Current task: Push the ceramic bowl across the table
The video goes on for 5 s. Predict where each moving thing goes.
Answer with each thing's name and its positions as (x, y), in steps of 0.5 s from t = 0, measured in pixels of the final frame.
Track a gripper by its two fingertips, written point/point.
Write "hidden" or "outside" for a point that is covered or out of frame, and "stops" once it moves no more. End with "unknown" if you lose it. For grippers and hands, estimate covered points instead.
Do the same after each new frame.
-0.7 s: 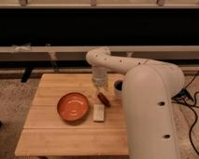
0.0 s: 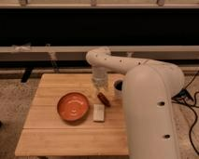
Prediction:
orange ceramic bowl: (73, 106) (73, 106) (73, 106) (73, 106) (73, 106) (73, 106) (73, 106) (73, 105) (72, 100) (71, 95) (69, 91)
robot's right gripper: (93, 101)/(105, 92) (93, 101)/(105, 92) (93, 101)/(105, 92) (92, 101)/(104, 92) (77, 107)/(88, 95) (64, 114)/(75, 101) (64, 115)/(73, 103) (63, 108)/(72, 97) (58, 102)/(67, 92) (58, 97)/(67, 86) (54, 94)/(63, 83)

